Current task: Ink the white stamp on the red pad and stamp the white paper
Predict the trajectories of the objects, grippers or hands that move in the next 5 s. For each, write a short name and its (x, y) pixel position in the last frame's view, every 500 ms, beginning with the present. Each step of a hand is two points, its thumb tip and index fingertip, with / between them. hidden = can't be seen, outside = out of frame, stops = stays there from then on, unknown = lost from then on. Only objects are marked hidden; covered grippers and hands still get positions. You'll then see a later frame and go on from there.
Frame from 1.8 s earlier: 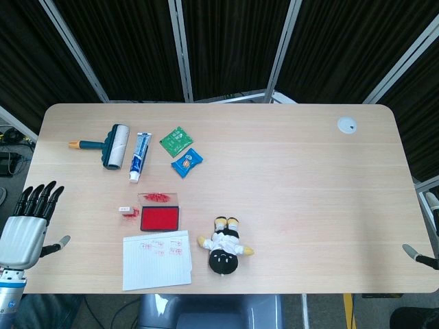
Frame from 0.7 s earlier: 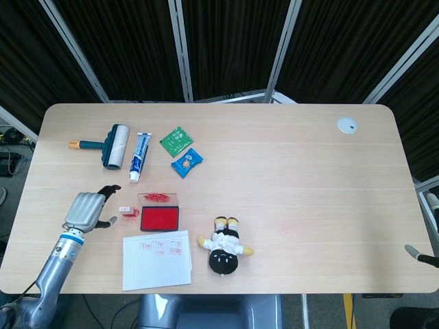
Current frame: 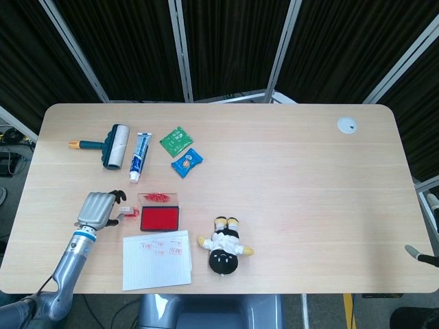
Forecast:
white stamp: (126, 210) (126, 210) (126, 210) (127, 210) (131, 209) (145, 214) (150, 217) stops
left robot hand: (123, 215)/(125, 200) (124, 214)/(125, 203) (126, 213)/(126, 205) (128, 213)/(127, 206) (131, 211)/(131, 205) (146, 217)/(145, 210) (152, 220)/(152, 213) stops

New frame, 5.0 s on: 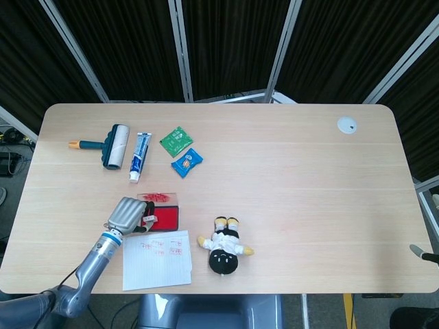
white stamp: (150, 219) (144, 234) (138, 247) (133, 253) (133, 254) (134, 255) (135, 254) (135, 254) (135, 254) (134, 254) (141, 254)
left robot hand: (152, 222)/(151, 215) (144, 237)/(144, 230) (137, 251)/(137, 243) (132, 256)/(132, 248) (133, 257)/(133, 250) (135, 258)/(135, 250) (136, 258)/(136, 250) (136, 258)/(136, 250) (136, 258)/(136, 250) (134, 257)/(134, 249) (142, 258)/(143, 249)

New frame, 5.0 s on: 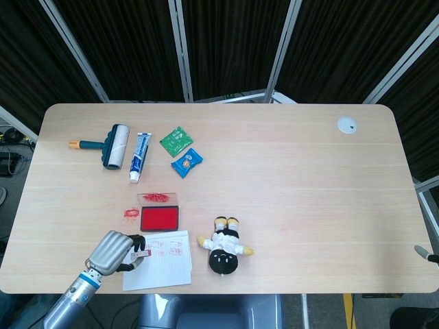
white stamp: (141, 254) (153, 257) (163, 260) (165, 262) (165, 262) (165, 262) (165, 262) (165, 260) (155, 246) (136, 226) (125, 219)
left robot hand: (142, 258)/(143, 249) (154, 260)/(155, 253) (164, 263)/(165, 256) (166, 266)/(168, 258) (167, 265)/(168, 258) (167, 265)/(169, 258) (167, 266)/(168, 258) (166, 264)/(167, 256) (156, 250)/(157, 242) (137, 229)/(137, 221) (127, 223)/(126, 215)

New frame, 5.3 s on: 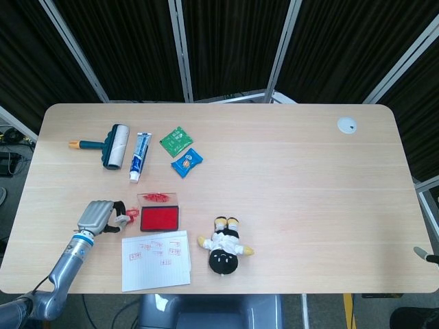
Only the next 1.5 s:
left robot hand: (125, 223)/(123, 215) (125, 227)/(125, 213) (125, 230)/(127, 206) (125, 229)/(128, 199)

